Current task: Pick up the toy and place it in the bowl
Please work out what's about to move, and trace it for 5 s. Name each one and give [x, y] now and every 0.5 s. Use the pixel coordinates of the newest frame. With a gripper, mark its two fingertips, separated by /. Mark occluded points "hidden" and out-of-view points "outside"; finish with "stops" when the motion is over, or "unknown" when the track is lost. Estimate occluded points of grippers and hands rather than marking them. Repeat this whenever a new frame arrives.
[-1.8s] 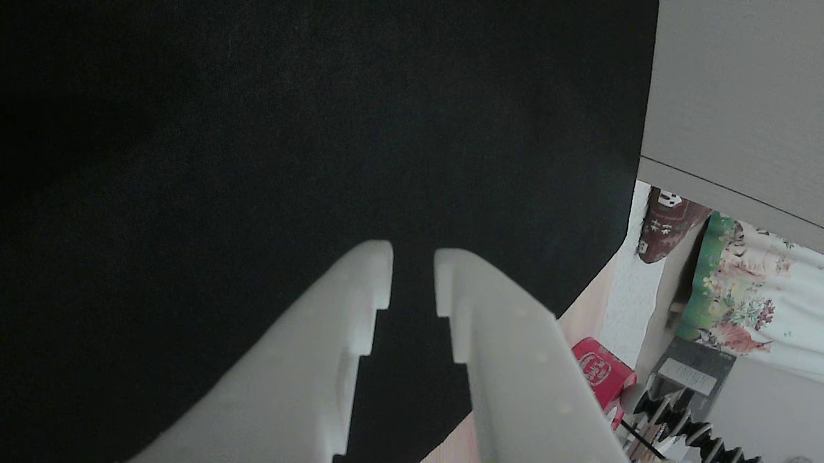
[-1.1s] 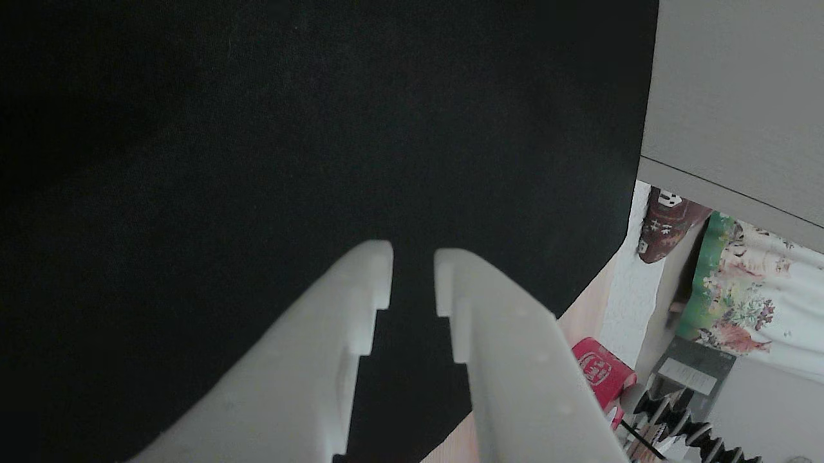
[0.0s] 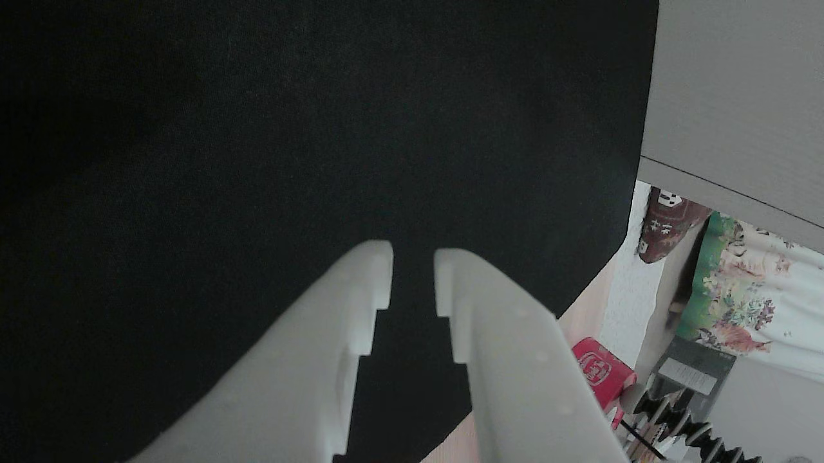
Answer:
red toy meat cube: hidden hidden hidden hidden hidden hidden hidden [317, 26] [335, 78] [353, 131] [373, 159]

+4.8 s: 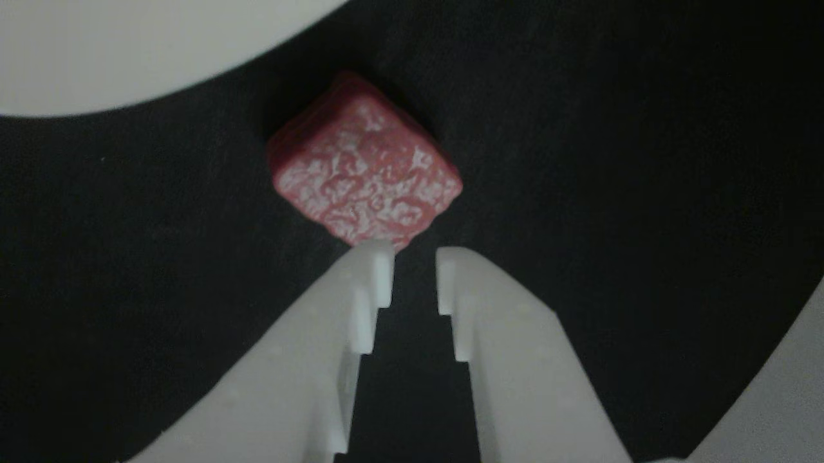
red toy meat cube: [363, 162] [389, 156] [415, 149] [440, 143] [465, 161] [490, 185] [523, 234] [573, 290] [578, 263] [483, 221] [482, 221]
white gripper: [382, 242]/[448, 250] [383, 241]/[448, 249] [383, 241]/[449, 249] [384, 240]/[449, 248] [384, 240]/[613, 260] [384, 240]/[744, 270] [384, 240]/[745, 270] [384, 240]/[745, 270] [383, 240]/[718, 267] [379, 239]/[579, 251] [377, 239]/[578, 251]

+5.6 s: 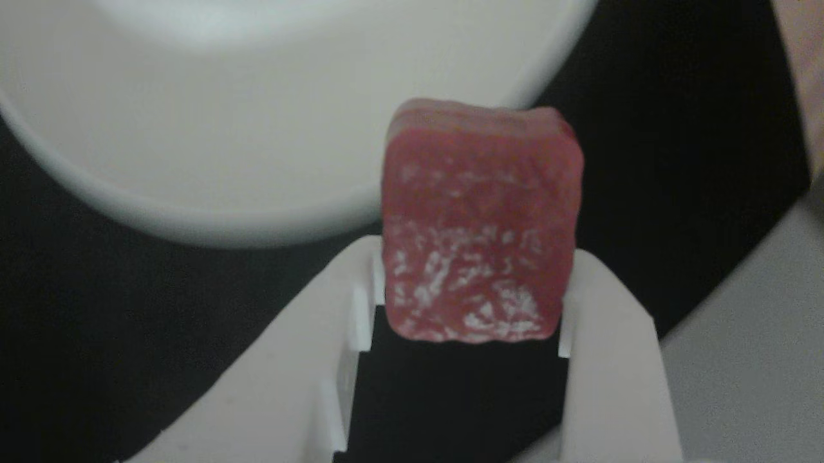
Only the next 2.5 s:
red toy meat cube: [482, 221] [465, 152] [449, 82] hidden hidden hidden
white gripper: [376, 238]/[577, 251] [378, 240]/[598, 252] [379, 243]/[620, 253] [380, 243]/[547, 252] [380, 242]/[449, 251] [380, 243]/[449, 251]

